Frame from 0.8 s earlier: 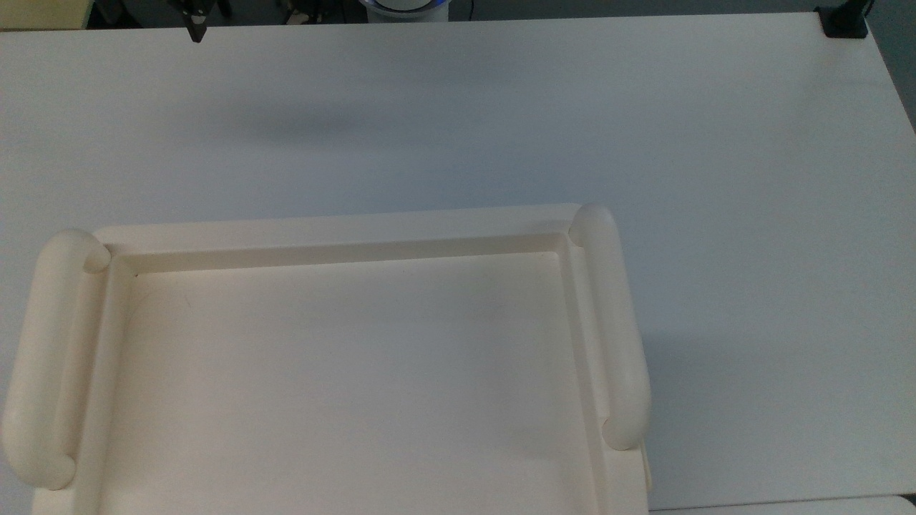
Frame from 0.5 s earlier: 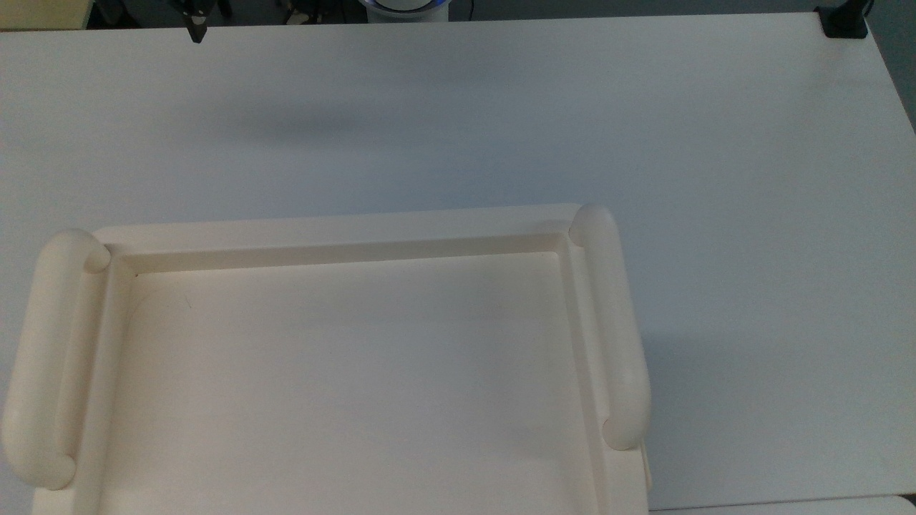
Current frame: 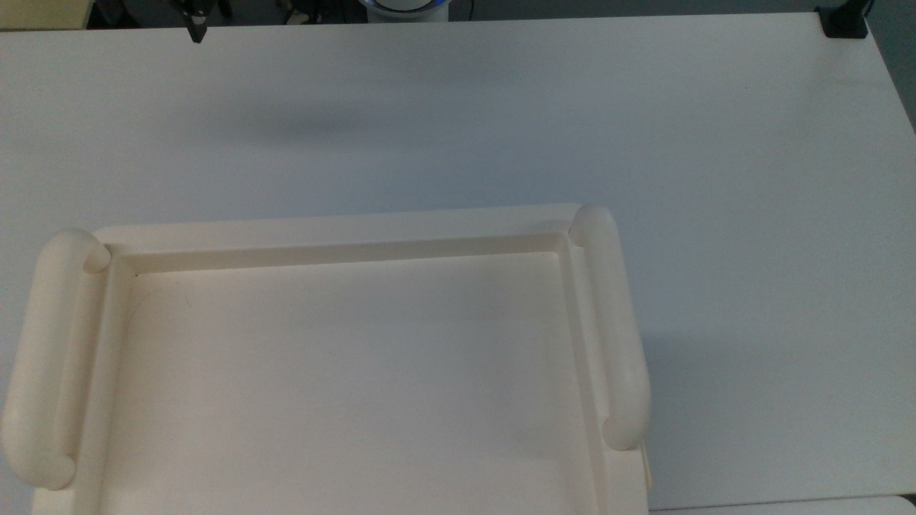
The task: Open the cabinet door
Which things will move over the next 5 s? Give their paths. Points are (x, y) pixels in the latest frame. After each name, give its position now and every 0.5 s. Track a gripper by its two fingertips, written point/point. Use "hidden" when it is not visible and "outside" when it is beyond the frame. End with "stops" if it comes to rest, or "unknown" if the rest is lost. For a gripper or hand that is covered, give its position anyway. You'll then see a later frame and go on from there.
gripper: (126, 29)/(202, 46) (126, 29)/(202, 46) (126, 30)/(203, 47) (126, 30)/(203, 47) (141, 29)/(217, 44) (141, 29)/(217, 44) (144, 30)/(219, 46) (163, 43)/(239, 57) (219, 101)/(302, 110) (302, 175)/(392, 173) (405, 186)/(503, 177)

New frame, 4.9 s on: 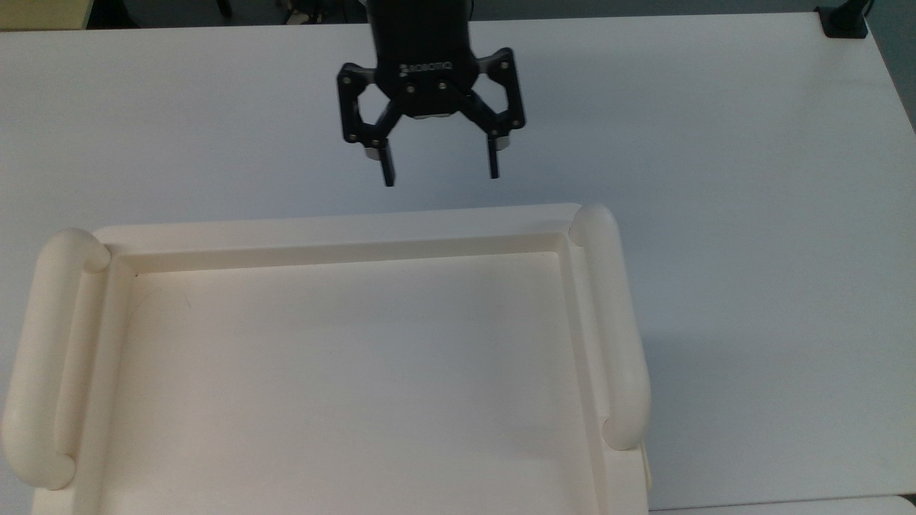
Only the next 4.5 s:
cream cabinet door: hidden hidden hidden hidden hidden hidden (349, 229) (311, 196) (294, 183) (284, 178)
gripper: (398, 185)/(495, 177) (425, 230)/(520, 228) (462, 254)/(531, 251) (473, 272)/(527, 273) (495, 276)/(513, 276) (495, 273)/(510, 274) (466, 189)/(481, 189) (327, 107)/(384, 114) (255, 64)/(335, 78) (214, 25)/(295, 37)

